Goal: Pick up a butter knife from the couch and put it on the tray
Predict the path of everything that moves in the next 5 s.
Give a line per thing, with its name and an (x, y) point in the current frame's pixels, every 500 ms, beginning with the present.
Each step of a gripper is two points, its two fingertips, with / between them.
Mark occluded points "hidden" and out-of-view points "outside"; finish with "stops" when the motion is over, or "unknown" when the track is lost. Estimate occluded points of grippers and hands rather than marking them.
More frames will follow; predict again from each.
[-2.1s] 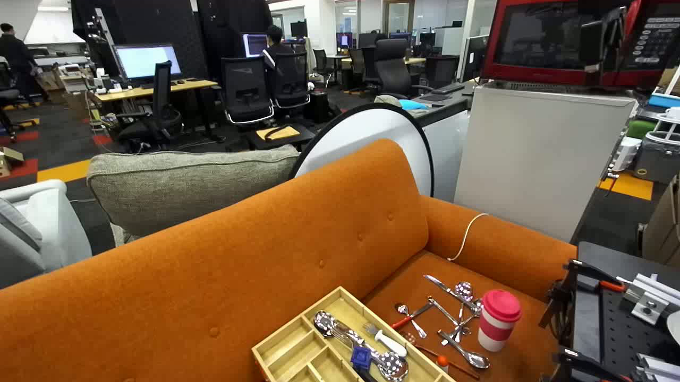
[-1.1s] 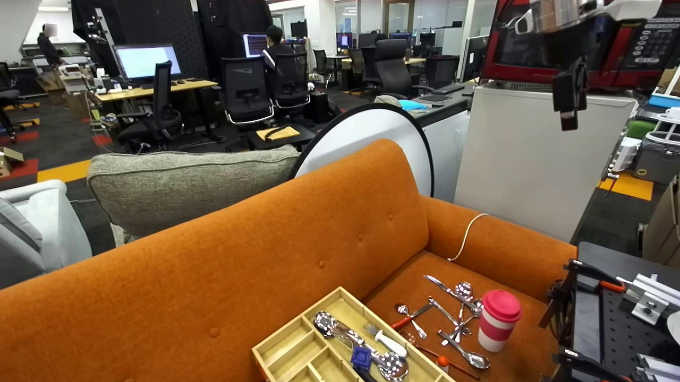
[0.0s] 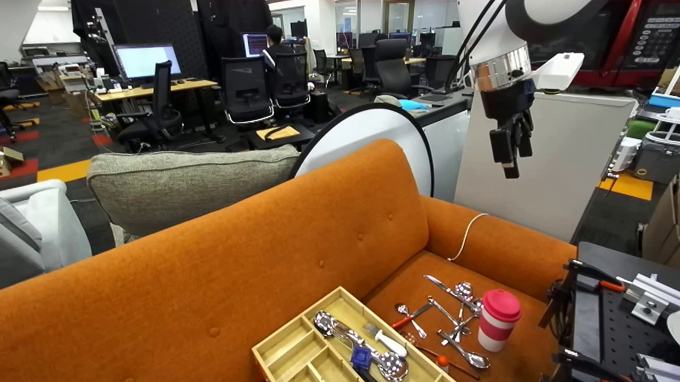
gripper: (523, 156)/(512, 175) (507, 177)/(492, 194) (480, 225)/(462, 243) (478, 226)/(460, 244) (469, 238)/(448, 255) (444, 263)/(419, 274) (436, 268)/(411, 277) (436, 268)/(410, 277) (429, 290)/(400, 291) (427, 307)/(399, 303) (427, 307)/(399, 303)

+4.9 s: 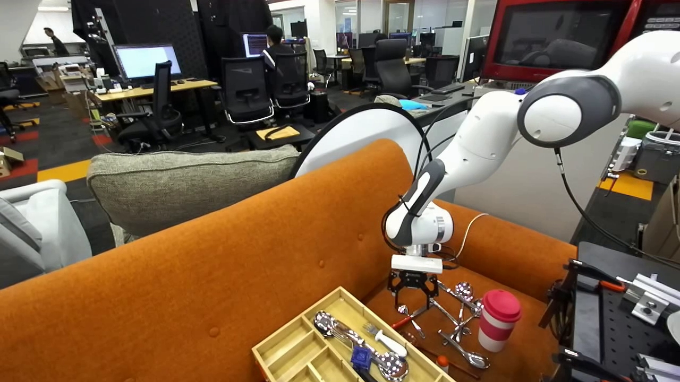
gripper: (427, 306)/(398, 303) (427, 313)/(399, 308) (419, 321)/(393, 312) (413, 320)/(389, 309) (413, 321)/(389, 310) (416, 325)/(394, 313) (420, 329)/(398, 317) (415, 327)/(401, 319) (409, 328)/(405, 326) (410, 321)/(406, 319) (405, 321)/(400, 318)

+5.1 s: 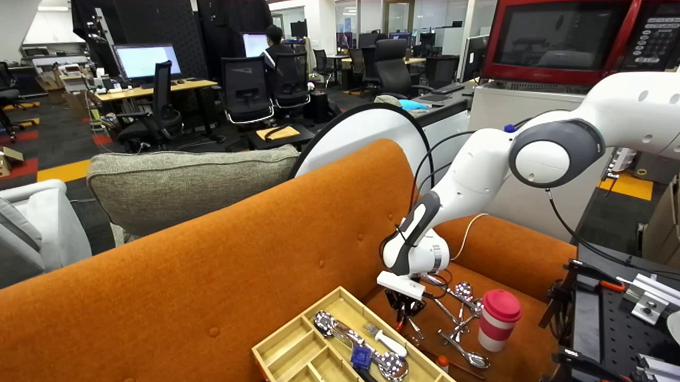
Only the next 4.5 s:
red-handled butter knife: (407, 309) (415, 304) (422, 294) (417, 298) (406, 313) (375, 328) (359, 330) stops
gripper: (405, 322)/(400, 320) (415, 317)/(410, 316) (431, 304)/(425, 305) (429, 301)/(424, 303) (423, 323)/(419, 326) (393, 339)/(390, 343) (375, 340)/(371, 344) (377, 332)/(363, 342) (382, 314)/(357, 328) (412, 301)/(385, 307)

